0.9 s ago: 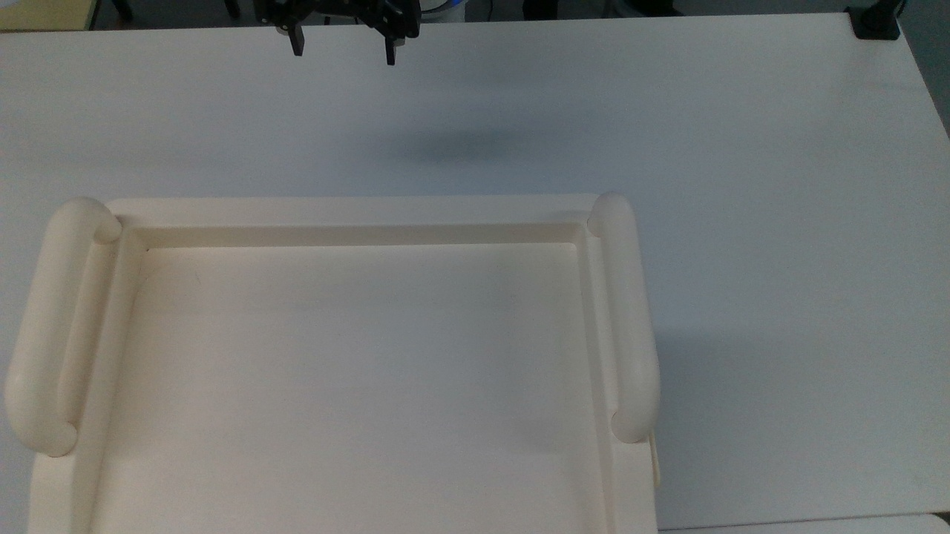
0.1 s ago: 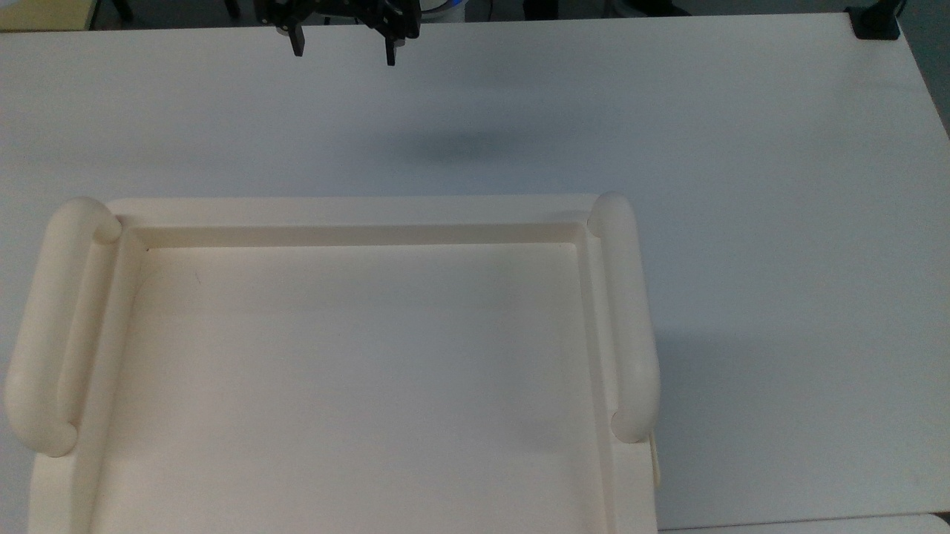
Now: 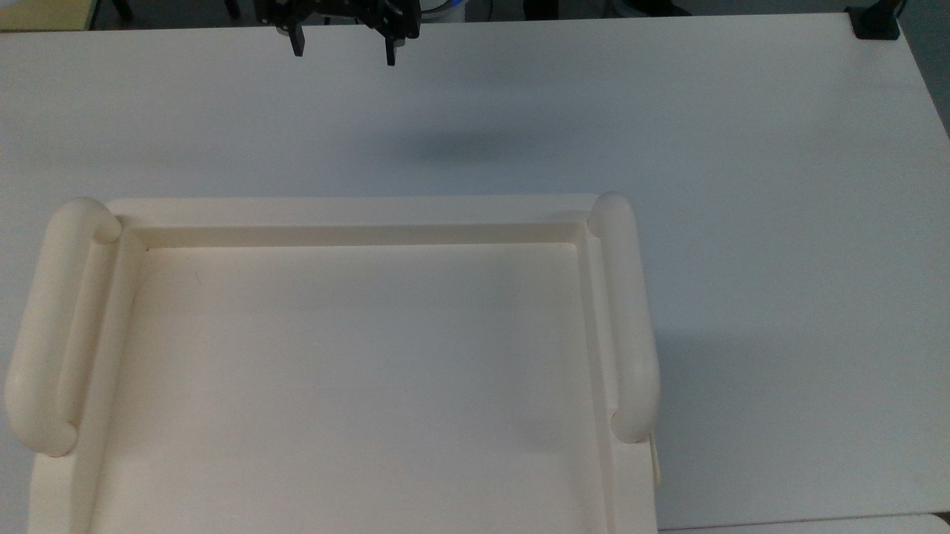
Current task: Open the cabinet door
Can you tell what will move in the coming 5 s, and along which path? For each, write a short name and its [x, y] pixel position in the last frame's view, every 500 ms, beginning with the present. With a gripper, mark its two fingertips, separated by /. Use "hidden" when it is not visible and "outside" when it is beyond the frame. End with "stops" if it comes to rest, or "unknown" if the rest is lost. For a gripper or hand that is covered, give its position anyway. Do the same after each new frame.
gripper: [307, 54]/[390, 63] [313, 68]/[397, 76] [363, 130]/[454, 132] [395, 176]/[494, 179] [431, 231]/[535, 231] [461, 237]/[562, 236] [468, 249]/[549, 249] [493, 258]/[529, 258] [508, 249]/[523, 249] [452, 166]/[496, 170] [338, 37]/[438, 50]

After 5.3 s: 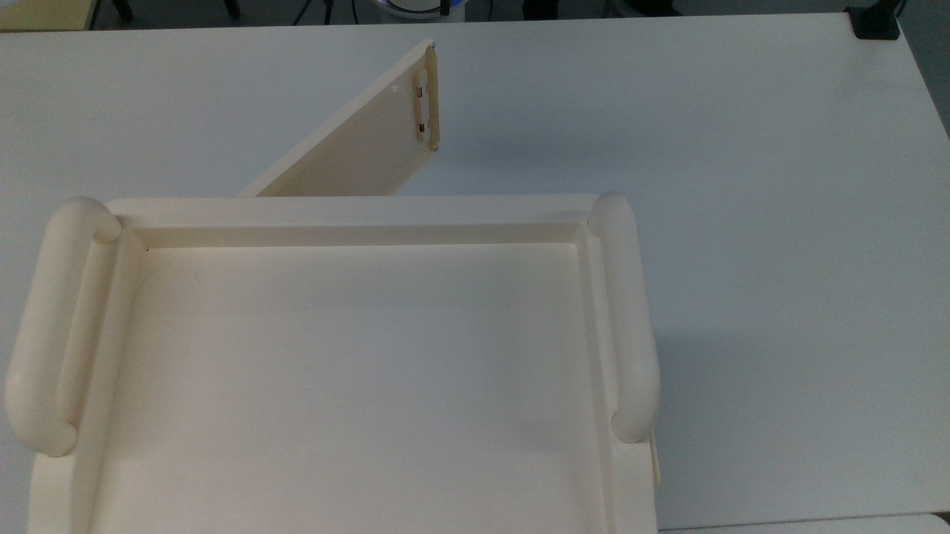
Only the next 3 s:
cream cabinet door: [332, 188] [324, 183] [303, 175] [244, 171] [192, 171] [217, 166] [224, 165]
gripper: [336, 4]/[440, 14] [414, 26]/[518, 27] [425, 80]/[522, 80] [325, 81]/[419, 86] [330, 97]/[417, 101] [312, 90]/[397, 96] [310, 89]/[395, 96]

